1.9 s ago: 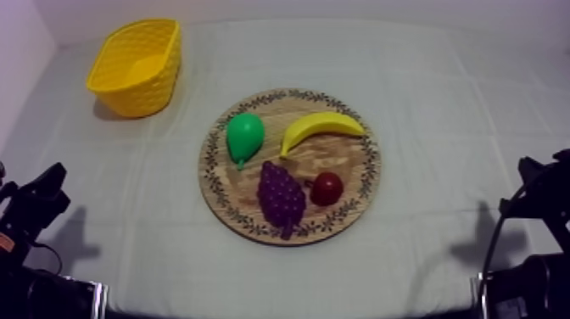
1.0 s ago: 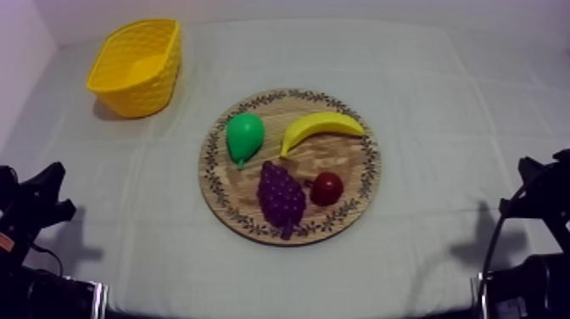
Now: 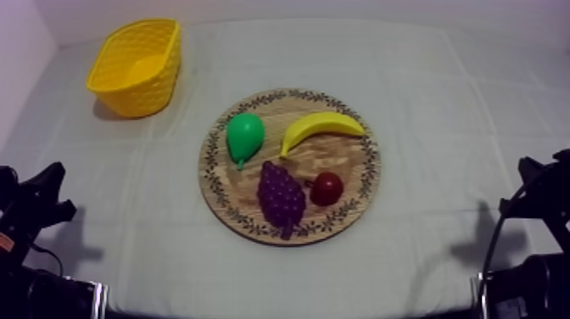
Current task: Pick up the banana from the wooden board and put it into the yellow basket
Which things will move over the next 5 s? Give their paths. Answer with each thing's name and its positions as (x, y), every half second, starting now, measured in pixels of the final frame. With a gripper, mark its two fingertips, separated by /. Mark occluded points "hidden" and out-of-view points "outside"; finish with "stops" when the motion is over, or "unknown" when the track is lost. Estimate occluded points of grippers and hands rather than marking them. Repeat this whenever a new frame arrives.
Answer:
robot's left gripper: (62, 168)/(63, 168) (63, 168)/(63, 168) (59, 161)/(59, 161) (39, 79)/(39, 79) outside (241, 25)/(241, 25) (275, 80)/(275, 81) (265, 74)/(293, 110) (272, 75)/(303, 114) (283, 91)/(310, 123) (299, 106)/(324, 136)

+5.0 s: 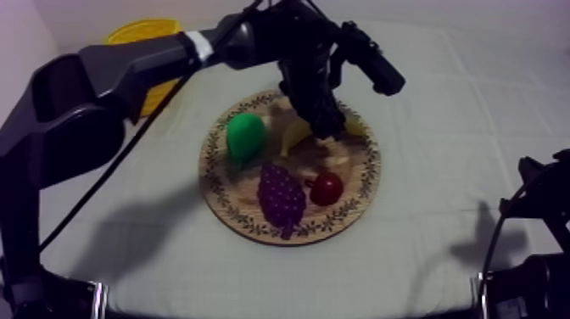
yellow banana: (321, 127) (321, 127) (314, 110) (248, 31) (155, 14) (131, 50) (135, 65) (142, 68) stops
robot's left gripper: (299, 106)/(324, 136) (302, 111)/(321, 136) (302, 113)/(315, 129) (242, 29)/(258, 41) (141, 14)/(158, 21) (118, 56)/(134, 61) (120, 59)/(138, 63) (126, 53)/(141, 57) (129, 45)/(129, 45) (96, 66)/(97, 66) (57, 160)/(57, 160)

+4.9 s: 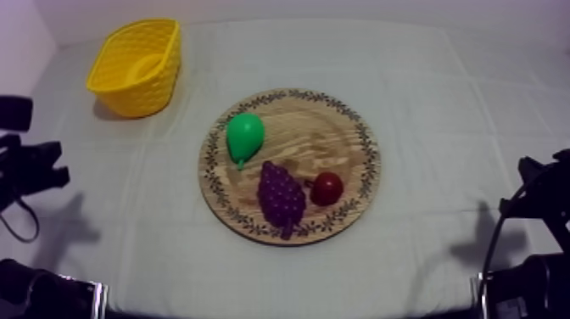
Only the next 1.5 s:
robot's left gripper: (60, 150)/(60, 150) (57, 174)/(57, 174) (62, 177)/(62, 177) (62, 177)/(62, 177)

